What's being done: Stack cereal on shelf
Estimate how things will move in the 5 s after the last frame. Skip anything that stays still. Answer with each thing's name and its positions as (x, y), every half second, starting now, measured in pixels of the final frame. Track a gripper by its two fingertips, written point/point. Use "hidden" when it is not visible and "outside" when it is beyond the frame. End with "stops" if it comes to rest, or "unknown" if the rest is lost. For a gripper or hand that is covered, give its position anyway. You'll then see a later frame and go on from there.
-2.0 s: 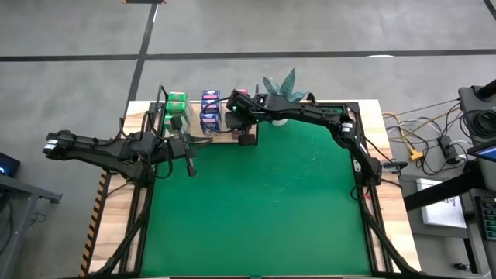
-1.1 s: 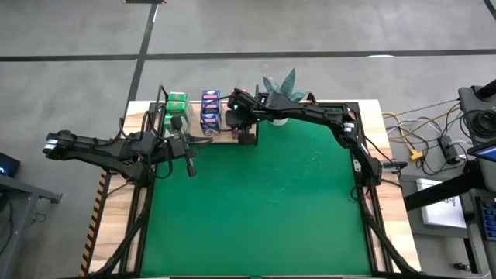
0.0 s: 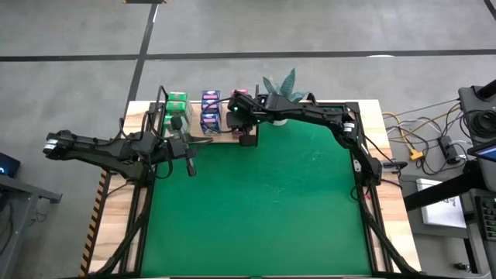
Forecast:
robot's left gripper: (213, 138)/(213, 138) (213, 138)/(213, 138) (213, 138)/(213, 138) (211, 139)/(211, 139) (211, 141)/(211, 141) (208, 144)/(208, 144) (197, 148)/(197, 148) (186, 147)/(186, 147) (183, 148)/(183, 148) (191, 154)/(191, 154) (194, 161)/(194, 161)
robot's right gripper: (236, 124)/(236, 124) (236, 124)/(236, 124) (236, 123)/(236, 123) (239, 129)/(239, 129) (248, 138)/(248, 138) (257, 144)/(257, 144) (276, 142)/(276, 141) (290, 144)/(290, 144) (304, 145)/(305, 145) (312, 146)/(312, 146) (313, 150)/(313, 150)

